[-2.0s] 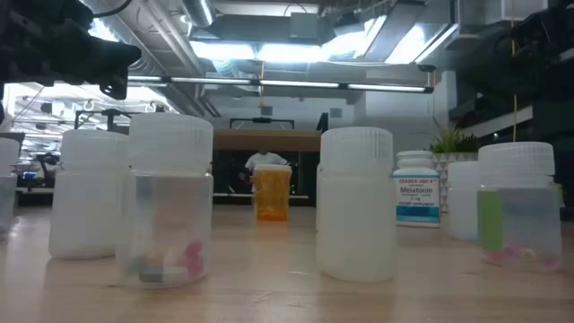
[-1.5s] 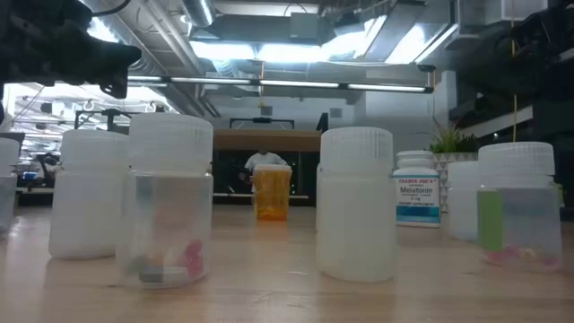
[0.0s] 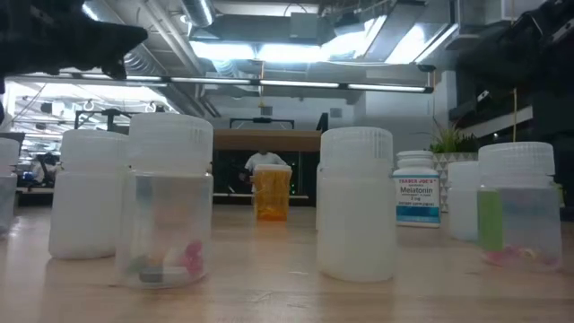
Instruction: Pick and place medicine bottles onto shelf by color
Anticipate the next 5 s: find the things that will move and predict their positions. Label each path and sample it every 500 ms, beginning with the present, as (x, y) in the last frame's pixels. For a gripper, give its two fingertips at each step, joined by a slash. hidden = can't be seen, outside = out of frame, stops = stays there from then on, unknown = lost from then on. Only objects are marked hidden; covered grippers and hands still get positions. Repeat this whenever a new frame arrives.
robot's left gripper: (145, 31)/(145, 31) (142, 14)/(142, 14) (143, 15)/(143, 15) (147, 21)/(138, 10) (144, 10)/outside (141, 7)/outside outside (144, 16)/outside (172, 25)/(159, 7) (207, 38)/(194, 28) (213, 27)/(202, 18)
robot's right gripper: (463, 55)/(460, 59) (470, 49)/(466, 54) (470, 51)/(466, 55) (481, 19)/(461, 41) (469, 18)/(450, 44) (459, 27)/(446, 50) outside/(458, 12) outside/(437, 18) outside/(420, 11) (422, 50)/(404, 71) (412, 118)/(401, 128)

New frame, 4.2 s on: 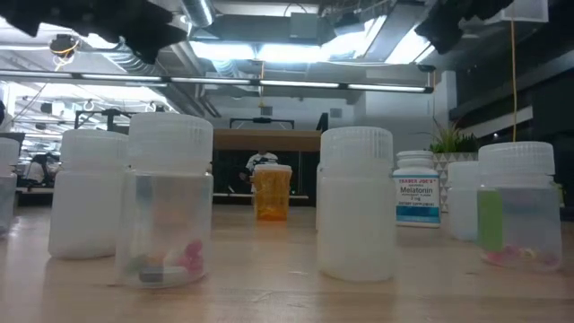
white melatonin bottle with blue label: (416, 189) (416, 189) (416, 189) (416, 189) (416, 189) (416, 189) (416, 189) (414, 195) (412, 202) (409, 209) (409, 210)
robot's left gripper: (189, 35)/(175, 19) (213, 29)/(203, 21) stops
robot's right gripper: outside/(418, 30) (422, 74)/(405, 93) (413, 131)/(403, 140) (415, 136)/(406, 146) (414, 136)/(407, 146) (422, 133)/(412, 145) (422, 133)/(412, 144) (412, 133)/(410, 145) (411, 132)/(412, 146) (413, 165)/(414, 169) (419, 166)/(411, 168)

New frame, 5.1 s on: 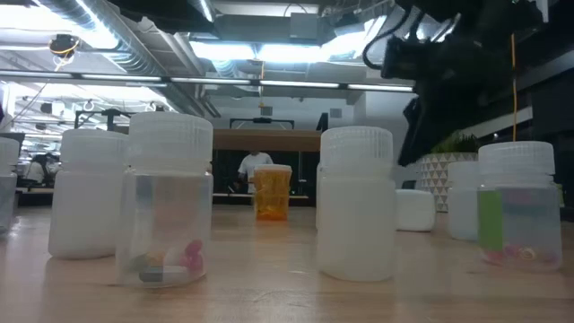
white melatonin bottle with blue label: (409, 210) (409, 210) (409, 210) (420, 209) (431, 207) (431, 207) (431, 207) (429, 207) (427, 207) (426, 207) (422, 206)
robot's right gripper: (406, 158)/(400, 163) (396, 159)/(396, 166) (401, 187)/(402, 188) (410, 195)/(405, 187) (426, 177)/(413, 164) (406, 163)/(406, 166) (446, 188)/(443, 190) (454, 192)/(460, 187) (459, 193)/(467, 192) (445, 191)/(459, 189) (452, 212)/(465, 203)

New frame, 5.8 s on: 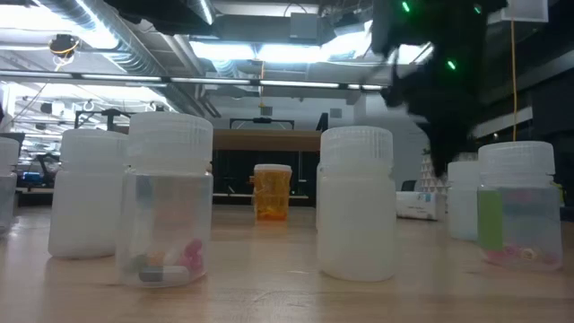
white melatonin bottle with blue label: (416, 205) (416, 205) (416, 205) (417, 205) (418, 206) (418, 206) (418, 206) (418, 206) (413, 206) (404, 206) (401, 205)
robot's right gripper: (433, 172)/(440, 167) (389, 159)/(399, 160) (384, 197)/(391, 192) (384, 209)/(389, 203) (395, 205)/(396, 204) (401, 150)/(401, 149) (447, 116)/(447, 117) (473, 178)/(474, 179) (460, 201)/(472, 201) (416, 200)/(431, 197) (370, 165)/(382, 167)

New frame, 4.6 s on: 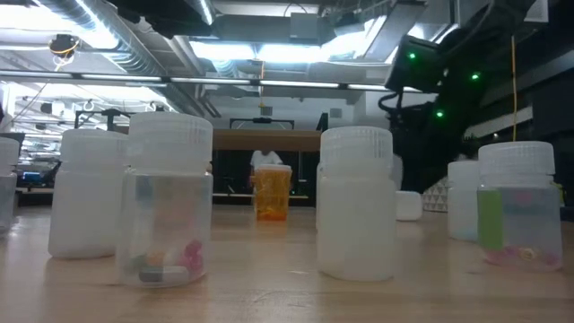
white melatonin bottle with blue label: (401, 205) (401, 205) (414, 205) (420, 205) (422, 205) stops
robot's right gripper: (402, 193)/(417, 191) (366, 160)/(376, 165) (387, 195)/(387, 192) (404, 194)/(402, 189) (407, 176)/(413, 172) (399, 178)/(407, 177) (383, 174)/(392, 174) (387, 182)/(399, 181) (396, 200)/(408, 196) (402, 212)/(413, 207) (408, 211)/(421, 204)

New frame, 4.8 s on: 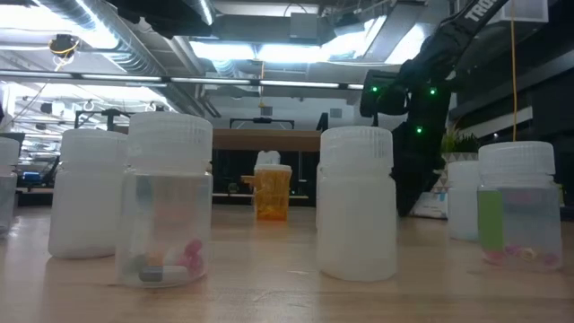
white melatonin bottle with blue label: (425, 205) (429, 204) (434, 204) (436, 202) (433, 203) (404, 170) (361, 115) (293, 80) (275, 94) (273, 111) (274, 115)
robot's right gripper: (404, 218)/(416, 212) (413, 207)/(428, 200) (420, 208)/(436, 204) (435, 209)/(450, 206) (427, 208)/(440, 205) (405, 194)/(416, 190) (358, 108)/(368, 115) (268, 60)/(285, 67) (265, 85)/(284, 89) (262, 104)/(282, 105) (263, 105)/(284, 105)

